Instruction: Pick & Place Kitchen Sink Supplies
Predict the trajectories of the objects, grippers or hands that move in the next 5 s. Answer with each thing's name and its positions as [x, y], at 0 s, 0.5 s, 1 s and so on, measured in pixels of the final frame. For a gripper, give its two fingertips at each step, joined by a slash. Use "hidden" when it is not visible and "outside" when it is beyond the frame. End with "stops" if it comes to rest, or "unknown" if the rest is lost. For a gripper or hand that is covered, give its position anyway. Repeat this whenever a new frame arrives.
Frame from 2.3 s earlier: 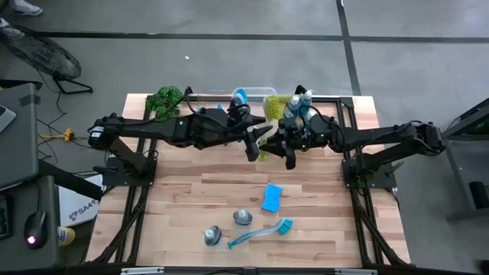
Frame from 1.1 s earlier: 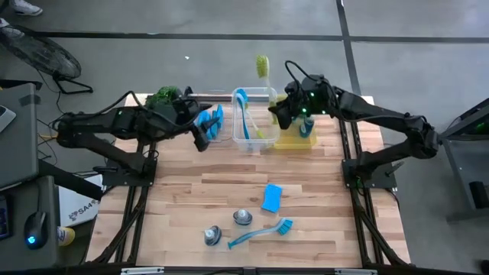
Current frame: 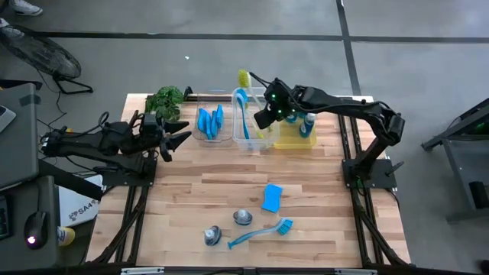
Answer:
green and white dish brush: [256, 101] [255, 107] [254, 113] stops
robot's left gripper: [189, 124]/[191, 132] [187, 125]/[188, 134] [188, 129]/[188, 138] [188, 134]/[186, 143] [195, 142]/[193, 152] [197, 148]/[195, 157] stops
robot's right gripper: [261, 118]/[264, 116] [262, 124]/[265, 122] [260, 125]/[266, 123] [261, 118]/[266, 115] [271, 122]/[275, 117] [270, 166]/[271, 156] [276, 215]/[272, 203] [266, 224]/[263, 210] [247, 225]/[247, 211] [241, 221]/[240, 207] [240, 223]/[239, 209]

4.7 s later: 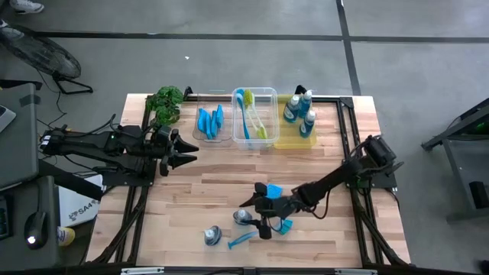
blue dish soap bottle: [242, 217] [242, 217] [242, 218] [241, 217] [247, 198] [266, 162] [280, 144] [292, 130] [291, 125] [288, 120] [286, 118]
robot's left gripper: [199, 150]/[197, 158] [199, 150]/[197, 158] [199, 150]/[197, 158] [199, 150]/[197, 158] [199, 150]/[197, 157] [198, 143]/[198, 150] [198, 137]/[200, 144] [204, 138]/[207, 145] stops
robot's right gripper: [241, 222]/[240, 208] [240, 223]/[239, 210] [240, 221]/[239, 213] [239, 217]/[239, 209] [242, 199]/[244, 191] [262, 161]/[266, 154] [286, 127]/[292, 122] [292, 122]/[298, 119] [289, 120]/[295, 118] [284, 114]/[290, 112] [284, 108]/[290, 106]

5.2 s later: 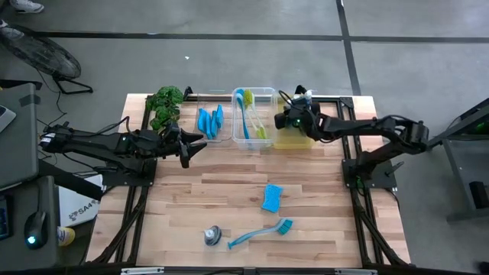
robot's left gripper: [203, 136]/[207, 143] [203, 136]/[206, 143] [203, 136]/[206, 143] [203, 137]/[207, 144] [203, 137]/[207, 144] [204, 143]/[206, 151] [203, 162]/[201, 170] [195, 184]/[193, 191] [196, 212]/[196, 219] [198, 219]/[202, 227] [200, 220]/[206, 227]
robot's right gripper: [284, 107]/[290, 105] [283, 105]/[289, 103] [280, 108]/[287, 105] [278, 108]/[286, 104] [279, 111]/[286, 107] [279, 106]/[288, 101] [283, 115]/[288, 106] [288, 132]/[291, 123] [287, 142]/[289, 132] [287, 151]/[288, 140] [289, 159]/[289, 147]

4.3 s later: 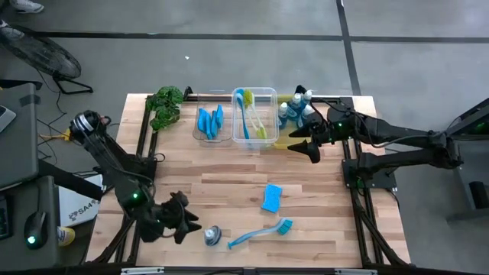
blue dish soap bottle: [212, 235] [212, 235] [212, 235] [212, 235] hidden hidden hidden hidden hidden [257, 180] [257, 180]
robot's left gripper: [198, 220]/[201, 228] [196, 220]/[201, 228] [200, 222]/[208, 228] [205, 223]/[213, 230] [207, 228]/[215, 235] [206, 233]/[215, 239] [205, 234]/[211, 238] [208, 211]/[213, 216] [235, 183]/[237, 190] [243, 172]/[244, 180] [242, 171]/[244, 179]
robot's right gripper: [287, 147]/[288, 136] [288, 156]/[288, 145] [291, 163]/[292, 151] [292, 166]/[292, 154] [292, 169]/[293, 157] [293, 172]/[293, 159] [293, 172]/[293, 159] [293, 178]/[292, 164] [281, 188]/[278, 172] [266, 180]/[264, 165] [254, 187]/[250, 172]

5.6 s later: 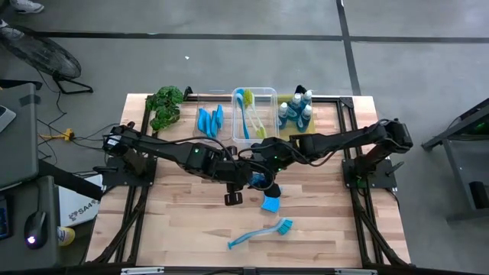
blue dish soap bottle: [257, 180] [257, 180] [257, 180] [270, 167] [286, 150] [302, 132] [301, 128] [300, 125] [297, 126] [293, 127] [291, 128]
robot's left gripper: [244, 172]/[245, 179] [245, 171]/[247, 179] [245, 169]/[247, 182] [236, 156]/[240, 168] [225, 138]/[230, 151] [234, 139]/[237, 151] [228, 136]/[230, 145] [222, 131]/[224, 139] stops
robot's right gripper: [249, 190]/[245, 176] [249, 187]/[247, 179] [250, 188]/[248, 179] [256, 179]/[255, 171] [277, 144]/[279, 135] [298, 130]/[302, 122] [294, 129]/[299, 123] [294, 121]/[301, 117] [292, 122]/[299, 119] [288, 123]/[295, 121] [288, 123]/[295, 121]

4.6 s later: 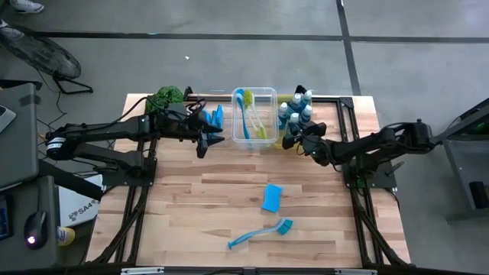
robot's right gripper: [289, 123]/[295, 121] [288, 122]/[295, 120] [283, 127]/[291, 123] [280, 130]/[290, 124] [288, 126]/[297, 119] [290, 133]/[296, 124] [283, 174]/[284, 163] [282, 194]/[283, 183] [277, 195]/[279, 186] [277, 192]/[278, 187] [276, 191]/[276, 191]

